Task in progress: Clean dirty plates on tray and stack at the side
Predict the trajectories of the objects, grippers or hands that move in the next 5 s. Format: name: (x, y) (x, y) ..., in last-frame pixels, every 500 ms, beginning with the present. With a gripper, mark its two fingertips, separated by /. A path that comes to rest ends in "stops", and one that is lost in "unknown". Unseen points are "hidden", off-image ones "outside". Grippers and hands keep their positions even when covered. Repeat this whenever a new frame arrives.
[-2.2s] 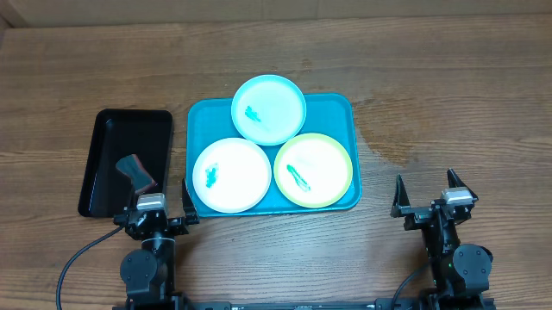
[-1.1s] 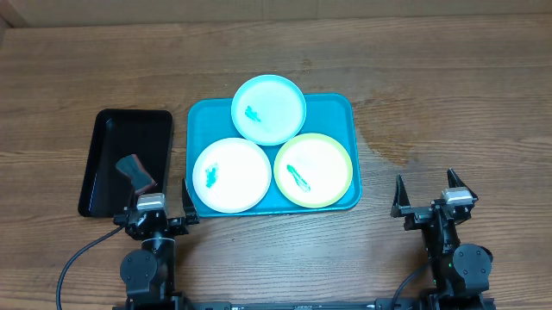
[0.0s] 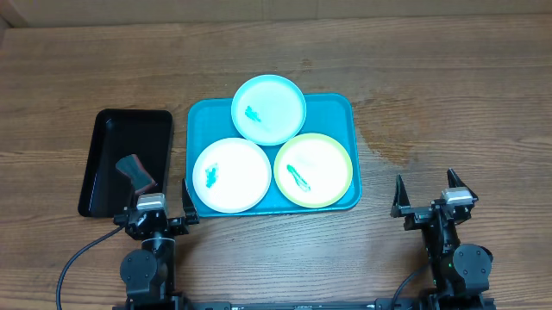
robot's left gripper: (134, 187)/(182, 182) (134, 187)/(182, 182) (134, 187)/(182, 182) (135, 187)/(183, 182) (135, 187)/(183, 182) (135, 187)/(183, 182) (135, 187)/(183, 182) (135, 187)/(183, 182) (135, 187)/(183, 182) (146, 182)/(193, 181) (153, 167)/(207, 188)
robot's right gripper: (399, 176)/(448, 170) (393, 177)/(441, 169) (364, 202)/(389, 175) (370, 191)/(394, 180) (371, 190)/(395, 181) (371, 189)/(395, 181) (371, 189)/(395, 181) (371, 189)/(395, 181) (367, 194)/(385, 186) (363, 200)/(373, 195) (364, 203)/(376, 187)

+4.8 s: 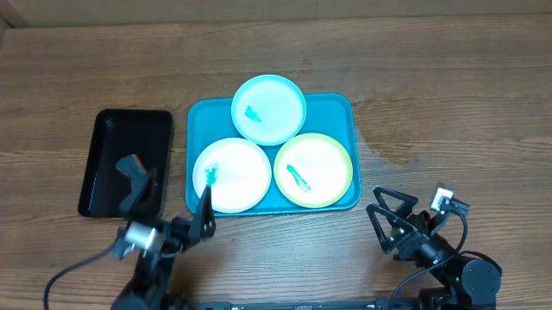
pink and green sponge: (135, 173) (135, 173) (135, 173) (135, 173) (135, 173) (137, 177) (138, 180) (120, 150) (120, 145) (137, 146) (131, 145)
robot's left gripper: (160, 171)/(211, 192) (148, 138)/(204, 155) (125, 127)/(176, 114) (105, 149)/(145, 125) (114, 170)/(144, 149) (125, 184)/(152, 166) (138, 176)/(139, 175) (121, 142)/(121, 141) (123, 144)/(124, 144) (140, 147)/(140, 147) (128, 144)/(129, 144)
robot's right gripper: (365, 202)/(375, 188) (370, 194)/(390, 176) (369, 175)/(407, 174) (342, 167)/(376, 176) (305, 188)/(342, 187) (299, 191)/(338, 187) (302, 188)/(342, 184) (301, 183)/(341, 178) (290, 168)/(310, 167) (253, 171)/(276, 165) (254, 167)/(277, 160)

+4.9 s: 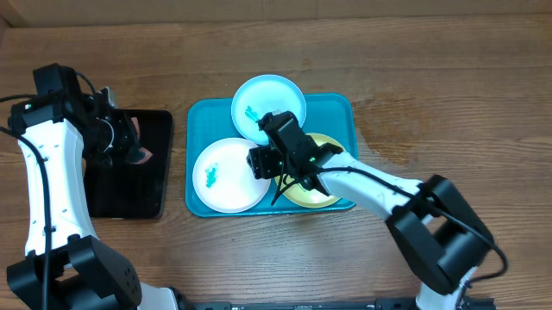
pink and green sponge: (135, 144) (118, 151) (119, 150) (131, 146) (164, 144) (203, 160) (217, 168) (220, 172) (219, 173) stops
robot's left gripper: (135, 144)/(135, 144) (117, 144)/(117, 144) (116, 143)/(116, 143) (128, 145)/(128, 145) (173, 142)/(173, 142) (210, 161)/(211, 161) (218, 169)/(221, 168) (209, 167)/(226, 162) (205, 165)/(220, 160) (208, 171)/(223, 166) (209, 171)/(218, 168)
robot's right gripper: (253, 164)/(277, 158) (249, 173)/(271, 164) (255, 171)/(268, 166) (260, 172)/(267, 170) (263, 171)/(265, 170) (267, 169)/(270, 168) stops

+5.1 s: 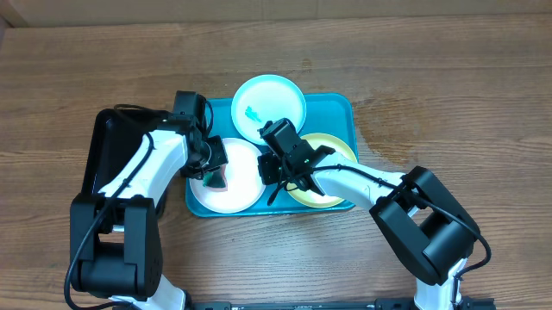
pink and green sponge: (215, 175) (218, 175) (219, 175) (230, 171) (202, 189) (198, 183) (203, 182) (198, 177) (160, 156) (126, 168) (116, 175)
white plate: (228, 175) (228, 175) (228, 175) (228, 175) (225, 176) (225, 174) (228, 173) (230, 172) (224, 169) (241, 135) (255, 114)
robot's left gripper: (213, 165)/(216, 164) (220, 166)/(226, 164) (220, 169)/(221, 169) (230, 168)/(231, 168) (188, 184)/(189, 184) (214, 160)/(214, 160) (215, 175)/(215, 175) (193, 172)/(193, 172) (148, 134)/(148, 134) (102, 165)/(102, 164) (104, 164)/(104, 164)
robot's right gripper: (267, 170)/(271, 169) (267, 170)/(271, 169) (267, 170)/(271, 169) (267, 169)/(271, 168) (266, 169)/(269, 168) (265, 168)/(268, 167) (274, 164)/(274, 164) (274, 163)/(274, 163) (263, 156)/(263, 156) (262, 111)/(262, 111) (264, 103)/(264, 103)

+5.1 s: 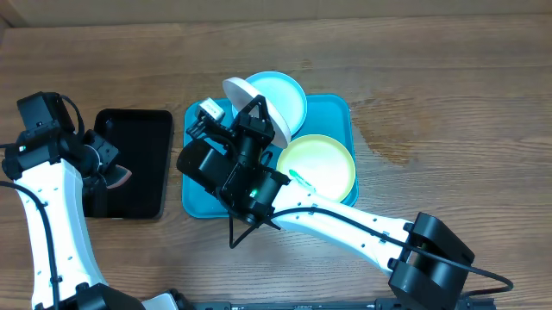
pink and green sponge: (116, 175) (116, 175) (118, 173) (122, 169) (125, 168) (126, 167) (126, 166) (126, 165) (132, 162) (143, 159) (135, 164)
white plate: (257, 113) (258, 138) (337, 111) (386, 114) (389, 119) stops
light blue plate: (269, 107) (269, 107) (269, 107) (269, 107) (269, 107) (269, 107) (269, 107) (260, 115) (233, 146) (231, 156) (229, 154)
robot's left gripper: (104, 164)/(104, 164) (104, 165)/(104, 164) (106, 162)/(106, 162) (111, 159)/(111, 158) (113, 158)/(113, 157) (114, 157)/(114, 157) (114, 156)/(114, 156) (114, 155)/(114, 155) (128, 149)/(129, 148) (139, 148)/(140, 147) (121, 148)/(122, 148)
robot's right gripper: (265, 102)/(265, 102) (298, 118)/(298, 118) (392, 105)/(392, 105) (429, 122)/(436, 125) (387, 78)/(400, 82) (306, 103)/(329, 100) (297, 93)/(316, 87) (297, 104)/(300, 103) (265, 137)/(265, 137) (270, 148)/(270, 148) (270, 149)/(270, 149)

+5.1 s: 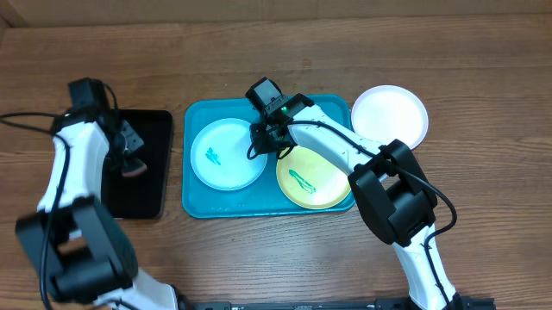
pink and green sponge: (133, 165) (142, 171) (141, 174) (143, 176) (125, 152) (137, 143) (185, 135) (207, 142) (222, 152) (226, 160) (215, 164)
robot's left gripper: (124, 155)/(124, 155) (133, 159)/(133, 159) (133, 166)/(137, 164) (131, 165)/(137, 161) (124, 150)/(124, 150) (127, 137)/(128, 137) (181, 129)/(181, 129) (226, 157)/(226, 157) (223, 150)/(235, 147) (227, 150)/(229, 149) (203, 157)/(203, 157)

